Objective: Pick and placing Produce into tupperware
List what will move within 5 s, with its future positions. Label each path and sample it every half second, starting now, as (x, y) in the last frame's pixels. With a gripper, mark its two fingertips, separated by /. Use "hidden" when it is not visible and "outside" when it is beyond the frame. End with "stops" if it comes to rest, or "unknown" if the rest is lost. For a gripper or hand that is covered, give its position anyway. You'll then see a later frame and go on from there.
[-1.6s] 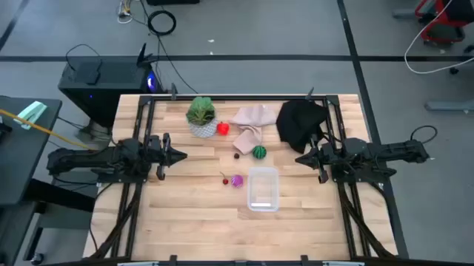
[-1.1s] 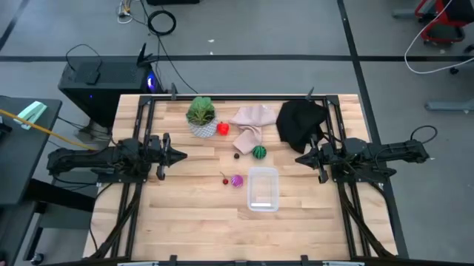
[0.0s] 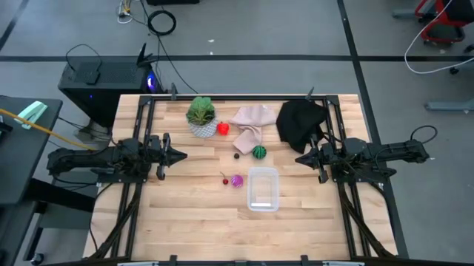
robot's left gripper: (187, 156)/(187, 157) (187, 156)/(187, 157) (187, 156)/(187, 157) (187, 156)/(187, 157) (187, 156)/(187, 157) (187, 155)/(187, 157) (186, 154)/(186, 155) (168, 141)/(168, 143) (135, 122)/(136, 123) (117, 94)/(117, 95) (112, 72)/(113, 74)
robot's right gripper: (296, 160)/(295, 160) (296, 160)/(295, 160) (296, 160)/(295, 160) (296, 160)/(295, 160) (296, 160)/(295, 160) (295, 160)/(295, 159) (296, 159)/(296, 158) (303, 151)/(303, 150) (322, 124)/(322, 124) (349, 102)/(349, 102) (353, 78)/(353, 77)

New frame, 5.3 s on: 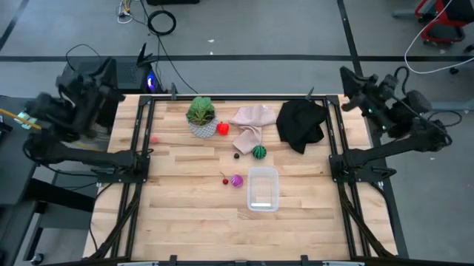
robot's left gripper: (113, 56)/(117, 57) (135, 75)/(142, 78) (145, 109)/(154, 110) (151, 132)/(159, 133) (152, 128)/(159, 128) (151, 134)/(159, 135) (148, 137)/(158, 138) (151, 133)/(164, 134) (145, 140)/(159, 142) (147, 142)/(161, 143) (149, 140)/(162, 141)
robot's right gripper: (338, 69)/(339, 68) (321, 73)/(323, 73) (307, 76)/(309, 75) (297, 80)/(298, 80) (291, 86)/(292, 85) (291, 87)/(292, 86) stops

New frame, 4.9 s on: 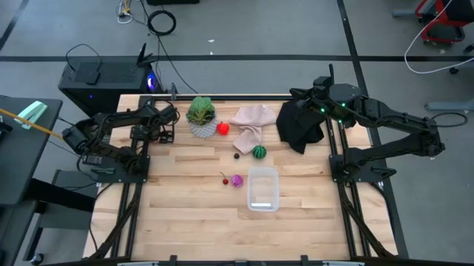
robot's left gripper: (148, 140)/(161, 142) (157, 134)/(169, 135) (160, 139)/(172, 141) (161, 144)/(172, 149) (161, 145)/(171, 149) (162, 145)/(169, 148) (163, 145)/(168, 147) (162, 146)/(167, 147) (164, 133)/(169, 134) (173, 109)/(178, 110) (210, 101)/(213, 102)

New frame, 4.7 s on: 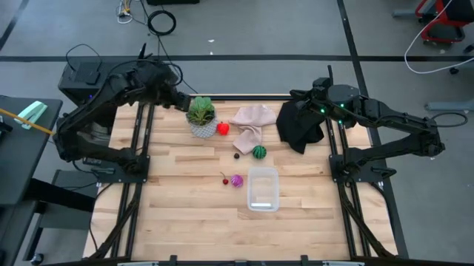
small pink berry: hidden hidden (261, 134) (267, 154) (270, 169) hidden hidden hidden hidden hidden hidden
robot's left gripper: (186, 102)/(190, 103) (224, 108)/(227, 110) (255, 131)/(257, 133) (265, 155)/(266, 160) (267, 171)/(268, 176) (271, 161)/(271, 166) (264, 174)/(263, 179) (261, 174)/(262, 179) (258, 172)/(258, 178) stops
robot's right gripper: (290, 92)/(292, 91) (292, 88)/(293, 88) (297, 80)/(298, 80) stops

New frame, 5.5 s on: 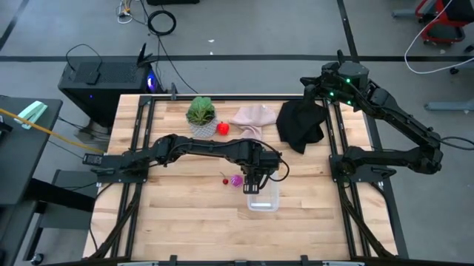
robot's left gripper: (256, 172)/(255, 180) (261, 171)/(261, 179) (279, 149)/(281, 155) (313, 119)/(315, 126) (243, 54)/(241, 58) (258, 65)/(258, 65) (253, 69)/(253, 70) (222, 98)/(222, 98) (207, 129)/(207, 130) (206, 158)/(206, 159) (208, 174)/(208, 175)

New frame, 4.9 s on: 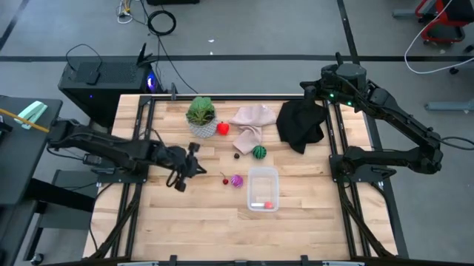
red cherry with stem: (225, 180) (225, 180) (225, 180) (225, 180) (225, 180) hidden hidden hidden hidden (248, 162) (261, 169)
robot's left gripper: (207, 172)/(207, 173) (228, 168)/(227, 169) (221, 171)/(220, 171) (222, 172)/(219, 174) (224, 174)/(219, 177) (227, 174)/(222, 177) (226, 175)/(222, 177) (225, 175)/(224, 175) (222, 166)/(222, 166) (247, 159)/(247, 159) (257, 166)/(257, 166)

